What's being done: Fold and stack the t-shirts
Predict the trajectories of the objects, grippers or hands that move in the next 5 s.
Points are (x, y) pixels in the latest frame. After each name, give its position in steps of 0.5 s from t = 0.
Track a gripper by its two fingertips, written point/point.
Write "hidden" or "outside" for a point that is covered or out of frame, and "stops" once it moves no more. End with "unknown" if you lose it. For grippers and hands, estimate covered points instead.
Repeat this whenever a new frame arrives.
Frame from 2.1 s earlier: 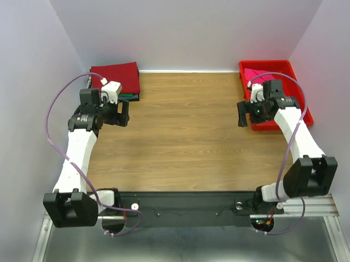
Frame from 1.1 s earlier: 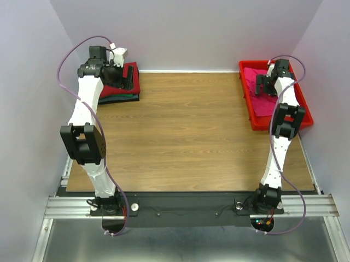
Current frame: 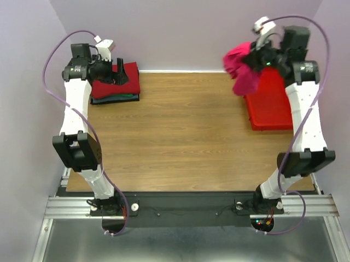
pink t-shirt: (242, 68) (185, 145) (185, 145) (185, 145) (185, 145) (183, 144) (174, 142) (169, 142) (171, 142) (171, 142) (172, 146)
robot's left gripper: (115, 76)/(129, 80) (124, 102)/(137, 111) (174, 130)/(178, 139) (188, 128)/(195, 137) (195, 126)/(198, 128) (160, 115)/(160, 115) (113, 136)/(113, 136) (103, 126)/(110, 131) (158, 121)/(165, 131) (173, 126)/(173, 126) (158, 158)/(158, 158)
robot's right gripper: (243, 59)/(243, 59) (213, 121)/(219, 114) (221, 131)/(227, 128) (213, 133)/(219, 133) (214, 133)/(215, 133) (222, 135)/(222, 135) (233, 135)/(233, 135) (236, 134)/(236, 134) (235, 134)/(235, 134) (233, 133)/(233, 133) (235, 131)/(235, 131)

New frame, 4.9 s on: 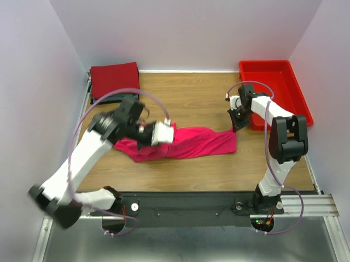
pink t-shirt: (172, 143) (172, 158) (172, 161) (171, 161) (167, 158) (165, 157) (165, 157) (165, 157) (164, 153) (170, 155) (170, 155)
robot's left gripper: (160, 146)/(160, 146) (154, 165)/(147, 186) (150, 141)/(153, 150) (135, 142)/(137, 144) (136, 114)/(142, 122) (160, 109)/(166, 116) (163, 116)/(167, 121) (165, 118)/(165, 118) (149, 110)/(149, 110) (147, 113)/(147, 113) (146, 113)/(146, 113)
robot's right gripper: (234, 131)/(234, 131) (236, 133)/(241, 131) (235, 127)/(237, 125) (230, 148)/(230, 148) (230, 142)/(236, 136) (227, 133)/(232, 130) (228, 142)/(233, 139) (231, 142)/(231, 142) (233, 137)/(233, 137) (232, 156)/(236, 143) (226, 135)/(230, 132)

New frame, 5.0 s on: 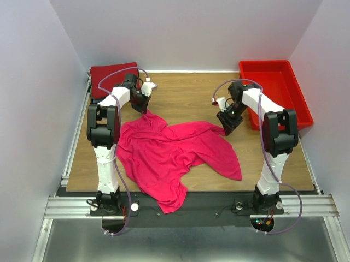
pink t-shirt: (170, 155) (170, 155) (170, 152) (171, 137) (174, 106) (175, 105) (178, 100) (182, 90) (187, 81) (188, 118) (201, 142)
robot's left gripper: (146, 113)/(146, 113) (147, 113)/(147, 113) (147, 109)/(147, 109) (121, 79)/(121, 79) (96, 58)/(96, 58) (68, 76)/(68, 76) (57, 105)/(57, 105) (92, 86)/(92, 86) (96, 65)/(96, 65) (78, 70)/(78, 70) (111, 102)/(111, 102)
robot's right gripper: (226, 135)/(230, 132) (228, 134)/(228, 134) (230, 129)/(230, 129) (235, 103)/(235, 103) (253, 69)/(253, 69) (291, 56)/(291, 56) (340, 63)/(340, 63) (264, 69)/(264, 69) (298, 38)/(298, 38) (311, 28)/(311, 28) (290, 54)/(290, 54)

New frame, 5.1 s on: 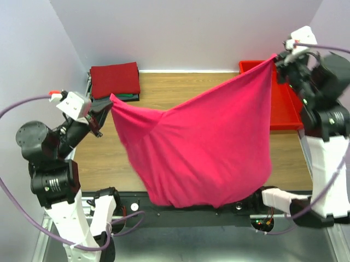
pink t-shirt: (204, 146) (191, 104) (230, 145) (204, 163) (176, 157) (174, 152) (174, 146) (165, 94) (182, 91) (184, 134) (178, 159)
robot's left gripper: (112, 100)/(112, 100) (108, 96)/(108, 96) (104, 134)/(104, 134) (115, 96)/(115, 96) (120, 105)/(120, 105) (115, 102)/(115, 102) (113, 98)/(113, 98) (99, 47)/(99, 47) (68, 60)/(68, 60) (95, 72)/(95, 72) (124, 107)/(124, 107)
robot's right gripper: (279, 53)/(279, 53) (317, 44)/(317, 44) outside (270, 68)/(270, 68) (223, 95)/(223, 95) (214, 82)/(214, 82) (212, 79)/(212, 79) (233, 48)/(233, 48) (307, 41)/(307, 41) (280, 50)/(280, 50) (232, 106)/(232, 106)

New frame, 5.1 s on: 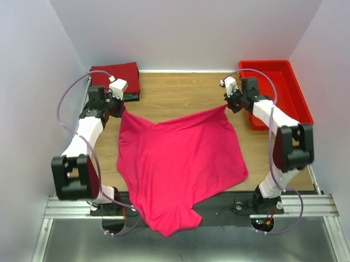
pink t-shirt: (177, 163) (173, 147) (171, 139) (172, 139) (172, 140) (172, 141) (172, 141) (168, 141) (165, 142) stops
robot's left gripper: (124, 108)/(124, 108) (118, 94)/(118, 94) (118, 97)/(118, 97) (117, 92)/(117, 92) (109, 102)/(114, 104) (118, 135)/(121, 137) (117, 133)/(121, 135) (117, 133)/(120, 135) (117, 128)/(120, 130) (118, 128)/(122, 130) (116, 131)/(121, 133)
robot's right gripper: (229, 106)/(229, 106) (222, 90)/(222, 90) (223, 92)/(223, 92) (216, 83)/(219, 81) (223, 97)/(231, 92) (230, 142)/(237, 139) (234, 152)/(236, 151) (218, 137)/(218, 137) (194, 141)/(197, 138) (204, 133)/(208, 131) (198, 136)/(202, 133)

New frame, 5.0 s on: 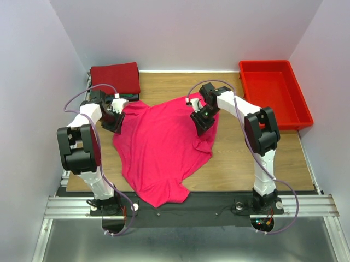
pink t-shirt: (165, 142) (166, 142) (172, 140) (169, 140) (169, 139) (170, 140) (173, 142) (173, 142) (174, 143) (181, 142) (186, 141)
robot's left gripper: (116, 131)/(121, 133) (117, 136)/(117, 136) (114, 131)/(114, 131) (110, 123)/(111, 123) (115, 120)/(118, 122) (125, 133)/(127, 135) (132, 119)/(134, 121) (139, 116)/(142, 118) (132, 112)/(135, 114) (129, 113)/(133, 115) (145, 99)/(149, 101)
robot's right gripper: (199, 136)/(202, 134) (219, 140)/(219, 140) (244, 147)/(244, 147) (240, 155)/(246, 149) (230, 137)/(233, 134) (236, 159)/(238, 157) (235, 145)/(238, 141) (213, 112)/(217, 110) (215, 108)/(218, 106) (230, 111)/(233, 110) (234, 111)/(238, 110)

